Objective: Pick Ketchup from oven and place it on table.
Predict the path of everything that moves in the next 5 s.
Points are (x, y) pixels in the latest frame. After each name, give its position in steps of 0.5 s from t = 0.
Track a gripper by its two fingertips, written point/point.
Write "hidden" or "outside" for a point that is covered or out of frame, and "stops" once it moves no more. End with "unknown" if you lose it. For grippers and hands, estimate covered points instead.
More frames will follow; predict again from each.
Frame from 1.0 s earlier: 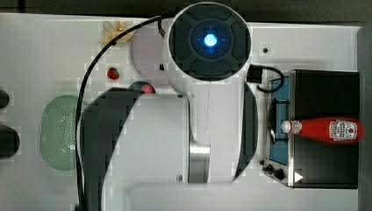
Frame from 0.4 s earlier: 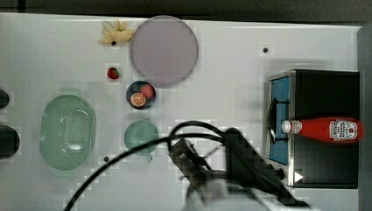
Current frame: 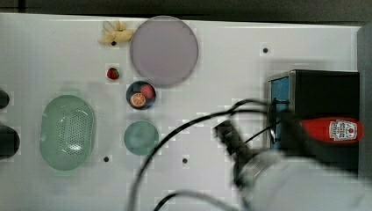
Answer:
red ketchup bottle: (325, 129) (325, 129) (325, 129) (325, 129) (325, 129) (329, 130) (342, 124) (321, 97) (222, 84) hidden hidden
robot gripper: (259, 146)/(250, 187) (313, 124)/(311, 165) (327, 114)/(325, 154) (330, 111)/(328, 149) (330, 117)/(328, 143) (334, 119)/(331, 141) (347, 112)/(346, 136) (323, 83)/(331, 106) (221, 71)/(235, 89) (191, 83)/(202, 95) (186, 97)/(194, 105)

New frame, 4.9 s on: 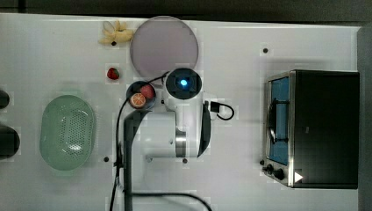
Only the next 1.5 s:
robot gripper: (185, 96)/(193, 104) (188, 101)/(199, 111) (192, 105)/(207, 119) (197, 105)/(221, 127)

